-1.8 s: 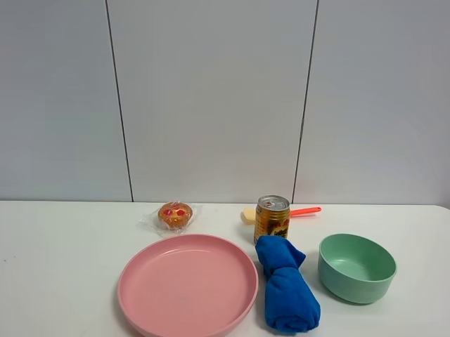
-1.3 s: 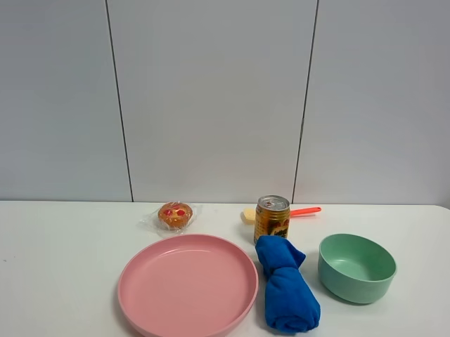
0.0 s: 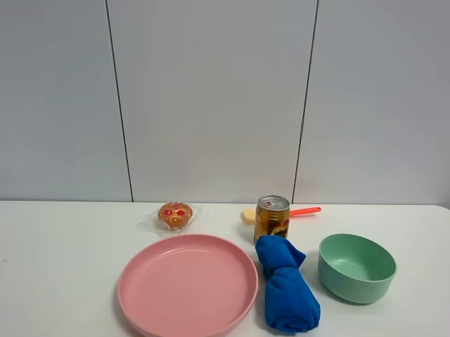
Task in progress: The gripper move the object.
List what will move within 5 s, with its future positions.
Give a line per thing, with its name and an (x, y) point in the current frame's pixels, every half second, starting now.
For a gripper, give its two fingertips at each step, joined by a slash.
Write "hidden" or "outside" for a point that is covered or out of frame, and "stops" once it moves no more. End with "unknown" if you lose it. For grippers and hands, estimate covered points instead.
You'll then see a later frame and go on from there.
black robot gripper: outside outside outside (274, 122)/(337, 115) (271, 189)/(339, 174) (263, 254)/(333, 233) (253, 276)/(320, 255) (255, 277)/(321, 259) (254, 286)/(319, 269) (264, 281)/(329, 265) (270, 277)/(334, 262)

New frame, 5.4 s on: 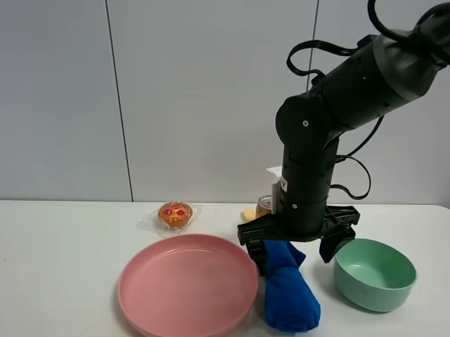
rolled blue towel: (288, 285) (288, 285) (288, 285) (288, 285) (288, 285) (288, 285) (292, 285) (295, 286) (296, 272) (297, 252) (230, 164)
black robot gripper: (263, 275)/(326, 262) (256, 270)/(320, 259) (260, 272)/(323, 262) (264, 275)/(327, 265) (266, 280)/(326, 270) (265, 286)/(319, 278) (274, 288)/(303, 282) (279, 290)/(298, 284) (279, 275)/(298, 269) (278, 254)/(299, 248) (208, 167)/(235, 161)

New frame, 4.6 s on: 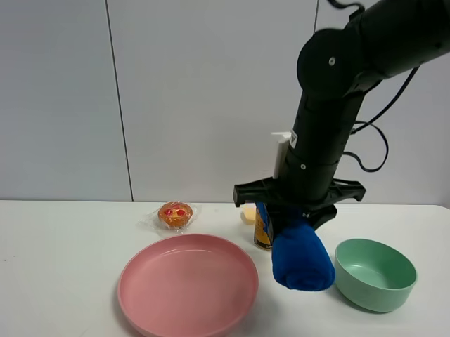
rolled blue towel: (295, 243) (205, 134) (124, 146) (113, 176) (116, 192) (118, 197) (122, 204) (125, 209) (124, 213) stops
black robot gripper: (275, 244)/(297, 238) (182, 137)/(212, 131) (110, 148)/(133, 147) (104, 176)/(121, 177) (111, 192)/(125, 195) (114, 197)/(128, 200) (118, 204)/(132, 208) (119, 207)/(134, 211) (113, 202)/(146, 213) (116, 160)/(158, 167) (149, 105)/(199, 94)

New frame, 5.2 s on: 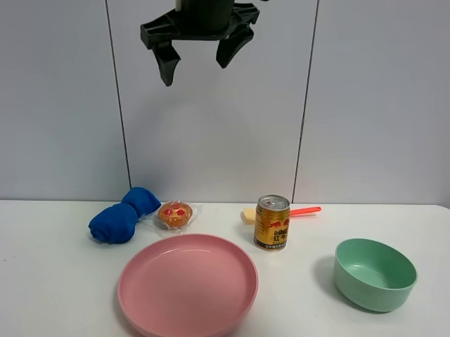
black robot gripper: (168, 86)/(223, 67) (209, 68)/(261, 53) (239, 113)/(287, 95) (243, 125)/(291, 107) (241, 89)/(294, 70) (257, 87)/(313, 62) outside outside outside outside outside

